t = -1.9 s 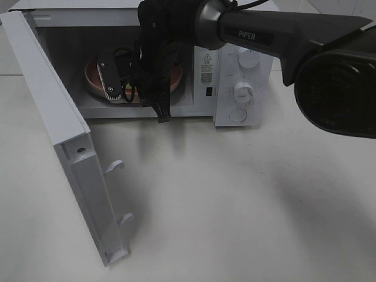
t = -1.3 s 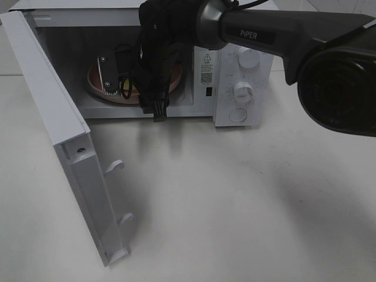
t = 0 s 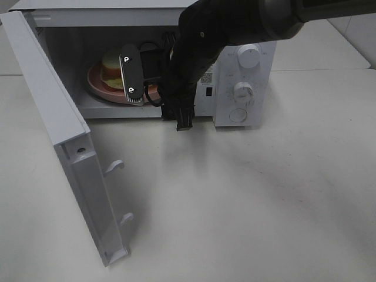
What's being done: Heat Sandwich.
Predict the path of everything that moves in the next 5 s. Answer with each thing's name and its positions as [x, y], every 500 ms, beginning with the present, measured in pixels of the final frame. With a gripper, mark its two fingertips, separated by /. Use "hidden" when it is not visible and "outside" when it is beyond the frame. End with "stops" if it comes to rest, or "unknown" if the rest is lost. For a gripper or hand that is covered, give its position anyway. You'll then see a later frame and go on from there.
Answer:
right gripper: [168, 63]/[167, 114] [182, 63]/[178, 119] [199, 66]/[193, 123] [218, 69]/[210, 130] [233, 76]/[222, 128] [257, 87]/[244, 121] [289, 84]/[273, 114] [331, 120]/[313, 149] outside outside outside

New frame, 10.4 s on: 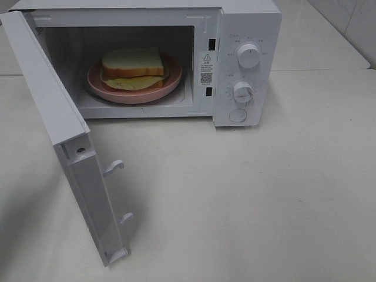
white microwave door: [65, 132] [84, 120] [99, 107] [108, 92] [117, 78] [121, 70] stops
left gripper: outside outside [75, 88]/[80, 92] [110, 74]/[116, 77] [145, 60]/[152, 61] [167, 53]/[176, 54] [172, 53]/[180, 54] [173, 54]/[181, 55] [178, 69]/[187, 71] [174, 112]/[184, 115] [117, 129]/[125, 132]

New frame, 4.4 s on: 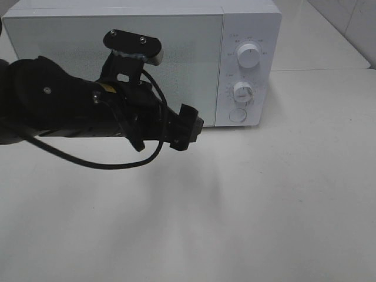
left gripper: [185, 108]/[196, 112] [129, 125]/[137, 129] [72, 143]/[78, 145] outside outside outside outside outside outside outside outside

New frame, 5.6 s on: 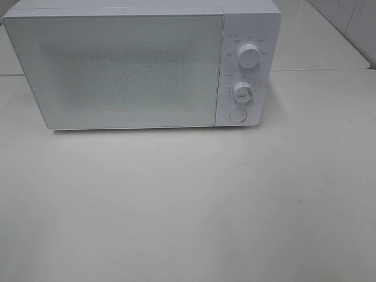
right gripper: outside outside outside outside outside [352, 68]/[375, 65] [328, 81]/[370, 76] [296, 96]/[350, 90] [269, 106]/[323, 101] [242, 115]/[296, 111] [231, 118]/[285, 114]

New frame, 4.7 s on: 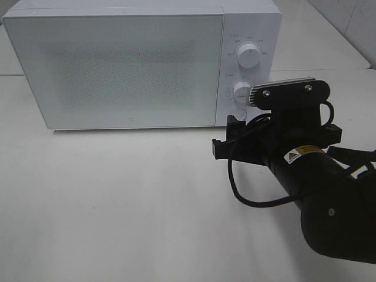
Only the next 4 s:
right gripper: [231, 119]/[286, 115] [231, 116]/[285, 112] [229, 105]/[277, 101] [225, 96]/[269, 93] [222, 89]/[265, 87] [222, 90]/[261, 89] [232, 90]/[254, 91] stops

